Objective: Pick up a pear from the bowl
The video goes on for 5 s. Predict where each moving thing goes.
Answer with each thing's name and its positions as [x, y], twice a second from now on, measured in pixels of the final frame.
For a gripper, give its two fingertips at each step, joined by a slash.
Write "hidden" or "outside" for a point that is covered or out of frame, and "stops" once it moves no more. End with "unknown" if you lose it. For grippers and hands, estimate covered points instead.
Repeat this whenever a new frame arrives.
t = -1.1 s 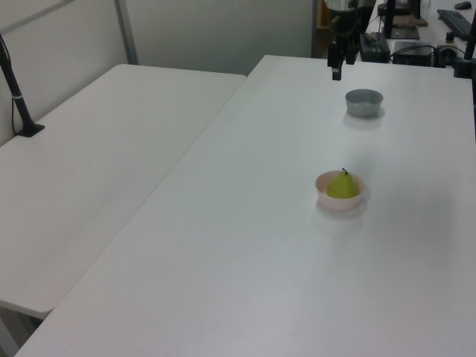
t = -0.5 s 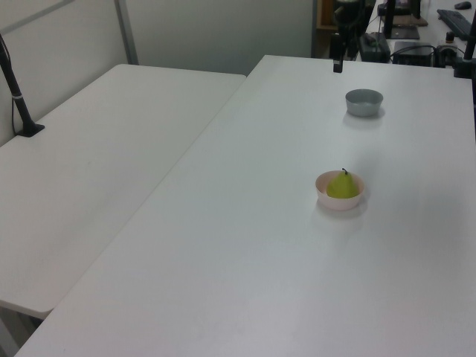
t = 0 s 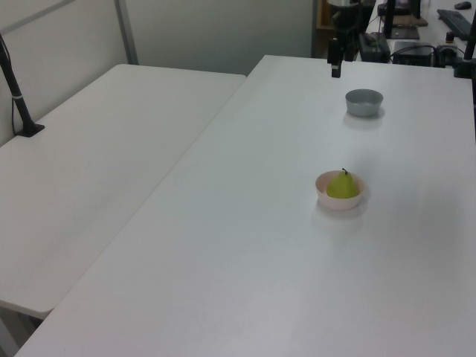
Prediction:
green pear: [342, 188] [342, 188] [342, 188] [342, 188] [343, 188] [343, 187] [343, 174] [346, 136] [353, 107] [343, 130] [340, 136]
gripper: [348, 62]/[336, 77] [333, 82]/[328, 99] [326, 117]/[329, 138] [329, 158]/[338, 180] [336, 172]/[346, 192] [338, 178]/[347, 195] [335, 165]/[344, 181] [340, 126]/[346, 141] [354, 93]/[354, 105] [340, 126]/[341, 139] [335, 116]/[334, 133]

